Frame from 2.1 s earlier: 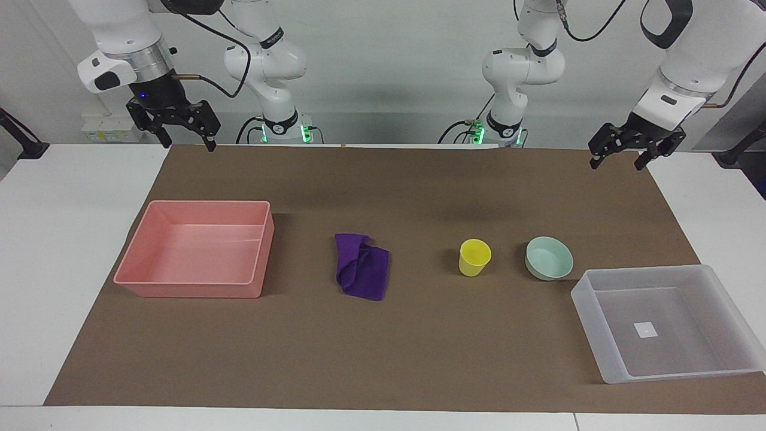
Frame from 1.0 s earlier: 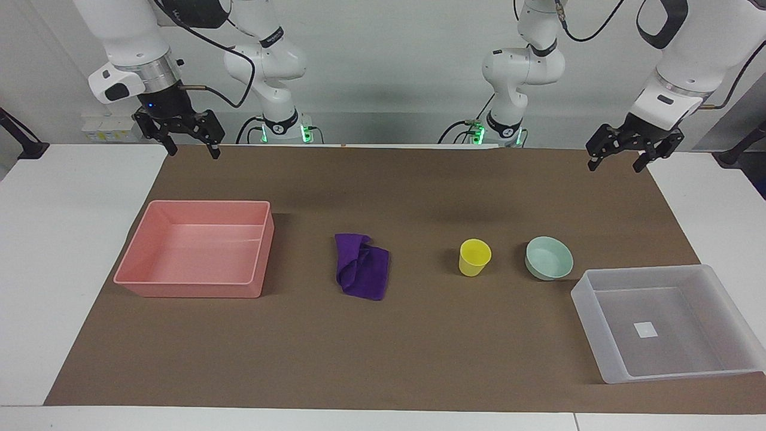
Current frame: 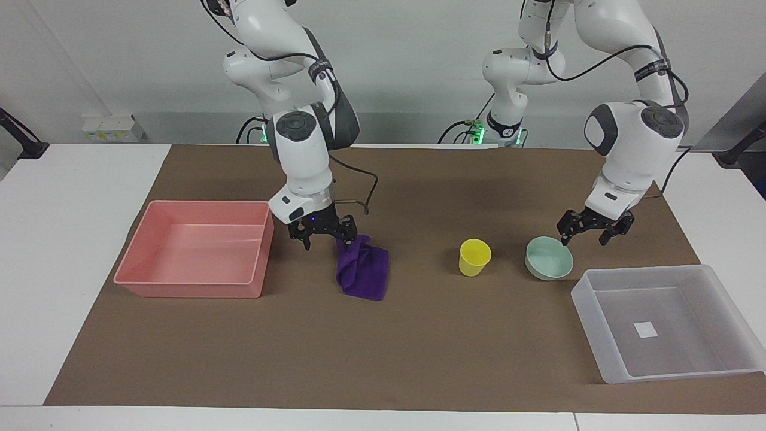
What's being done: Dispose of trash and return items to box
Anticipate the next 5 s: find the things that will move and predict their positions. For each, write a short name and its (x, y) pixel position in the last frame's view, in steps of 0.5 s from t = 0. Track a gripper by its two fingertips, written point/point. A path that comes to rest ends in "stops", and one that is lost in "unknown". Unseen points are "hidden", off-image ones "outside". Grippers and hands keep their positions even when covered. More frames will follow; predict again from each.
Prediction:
purple cloth: (361, 267) (361, 267) (365, 272) (371, 269) (361, 256) (312, 211) (231, 206) (193, 234) (204, 259) (209, 263) (218, 257)
pale green bowl: (549, 259) (549, 259) (549, 259) (549, 258) (579, 252) (655, 308) (651, 332) (643, 332) stops
robot's left gripper: (566, 244)/(601, 244) (554, 261)/(587, 260) (558, 269)/(571, 268) (574, 253)/(575, 253) (622, 254)/(623, 253) (679, 303)/(680, 303) (671, 327)/(672, 327) (658, 328)/(669, 325) (634, 305)/(671, 299) (543, 262)/(579, 261) (484, 256)/(520, 260)
robot's right gripper: (308, 247)/(343, 248) (333, 258)/(366, 257) (347, 263)/(367, 263) (358, 257)/(361, 257) (351, 223)/(354, 223) (314, 190)/(317, 190) (223, 182)/(227, 182) (177, 212)/(180, 213) (204, 249)/(207, 249) (201, 254)/(218, 256) (196, 236)/(234, 241)

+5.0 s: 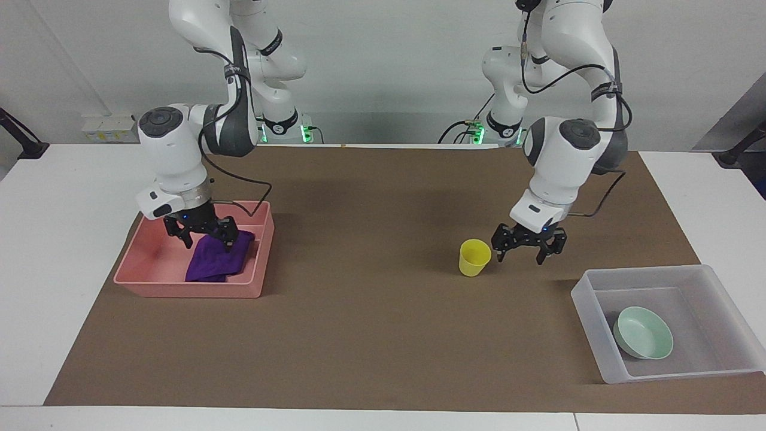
yellow cup: (474, 257) (475, 258) (501, 264) (581, 284) (661, 311) (653, 322) (644, 322) stops
robot's left gripper: (483, 256)/(518, 260) (482, 262)/(496, 264) (505, 263)/(505, 263) (607, 280)/(607, 280) (689, 305)/(690, 304) (670, 319)/(671, 319) (651, 319)/(664, 315) (628, 283)/(668, 283) (603, 207)/(646, 212) (589, 186)/(632, 190) (578, 174)/(620, 179)
robot's right gripper: (197, 234)/(235, 239) (182, 178)/(223, 185) (160, 139)/(204, 144) (162, 140)/(206, 146) (163, 139)/(207, 145) (167, 140)/(210, 145) stops

